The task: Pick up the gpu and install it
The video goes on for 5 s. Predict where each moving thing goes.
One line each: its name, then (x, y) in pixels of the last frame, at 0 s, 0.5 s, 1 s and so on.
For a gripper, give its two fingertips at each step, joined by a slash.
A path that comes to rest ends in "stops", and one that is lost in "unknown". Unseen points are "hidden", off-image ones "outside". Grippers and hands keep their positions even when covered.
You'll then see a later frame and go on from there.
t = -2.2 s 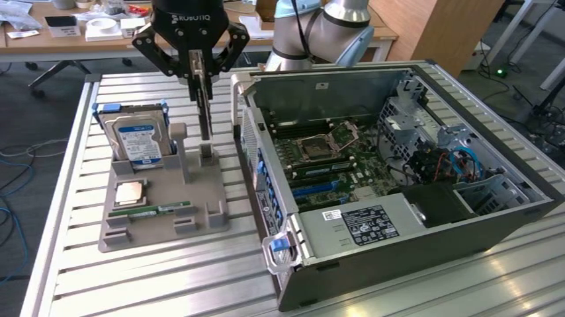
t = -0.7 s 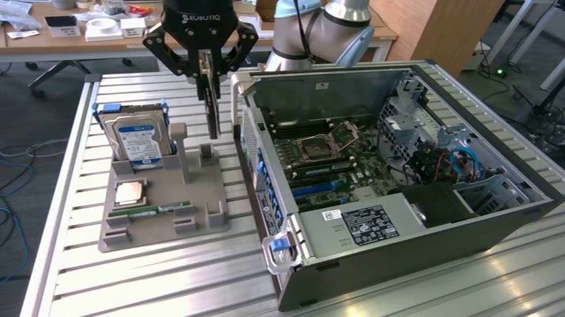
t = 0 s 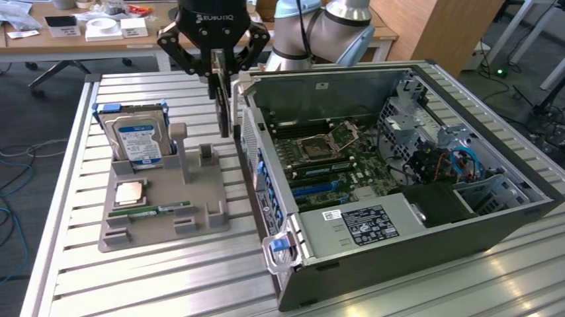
graphics card: (222, 93) (229, 93) (237, 92) (247, 92) (257, 91) (268, 91) (278, 90) (287, 89) (295, 89) (302, 88) (310, 88)
gripper: (224, 92)/(212, 93) (231, 92)/(219, 93) (238, 91)/(226, 92) (247, 91)/(235, 92) (257, 90)/(246, 91) (268, 89)/(257, 90) (278, 88)/(268, 89) (287, 87)/(276, 88) (294, 87)/(283, 87) (301, 86)/(291, 87) (309, 85)/(299, 86)

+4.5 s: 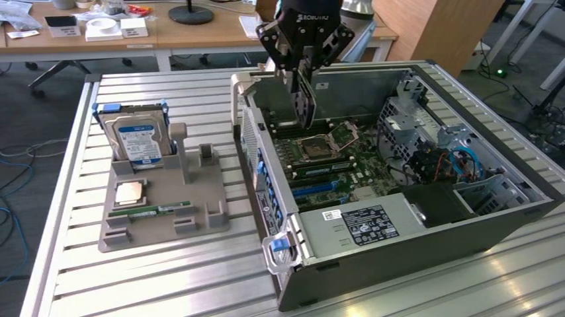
graphics card: (302, 88) (310, 88) (317, 87) (324, 86) (330, 86) (335, 85) (335, 85) (339, 85) (346, 84) (352, 84) (352, 84)
gripper: (301, 86)/(291, 87) (309, 85)/(299, 86) (316, 84)/(306, 85) (323, 84)/(313, 85) (329, 83)/(320, 84) (334, 83)/(325, 84) (334, 83)/(325, 83) (339, 82)/(329, 83) (346, 82)/(337, 82) (353, 81)/(344, 82) (353, 81)/(344, 82)

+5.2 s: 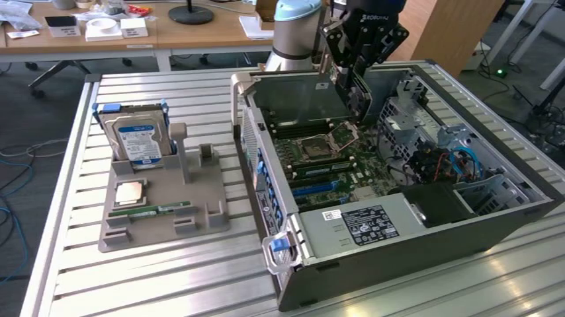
graphics card: (352, 84) (354, 84) (357, 83) (361, 83) (365, 83) (370, 82) (374, 82) (377, 81) (380, 81) (384, 80) (389, 80)
gripper: (353, 81)/(344, 82) (353, 81)/(344, 82) (356, 81)/(347, 82) (362, 80)/(354, 81) (370, 80)/(361, 81) (375, 79)/(366, 80) (376, 79)/(367, 80) (376, 79)/(368, 80) (381, 79)/(373, 80) (387, 78)/(379, 79) (393, 78)/(384, 79)

